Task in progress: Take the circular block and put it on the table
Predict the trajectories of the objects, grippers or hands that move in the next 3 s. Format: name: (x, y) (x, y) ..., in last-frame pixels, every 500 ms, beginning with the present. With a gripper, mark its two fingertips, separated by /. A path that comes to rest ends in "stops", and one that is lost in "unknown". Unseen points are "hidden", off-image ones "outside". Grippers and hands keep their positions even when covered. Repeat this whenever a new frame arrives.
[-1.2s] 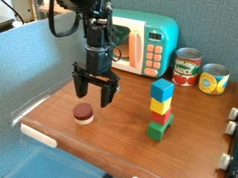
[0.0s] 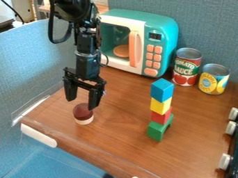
dark red circular block: (83, 111) (83, 112) (84, 114) (84, 113) (103, 98) (117, 102) (121, 114)
black robot gripper: (71, 100)/(91, 109) (75, 106)/(95, 114) (75, 110)/(94, 117) (76, 110)/(93, 117) (95, 94)/(112, 102) (109, 98)/(126, 106) (112, 110)/(129, 118)

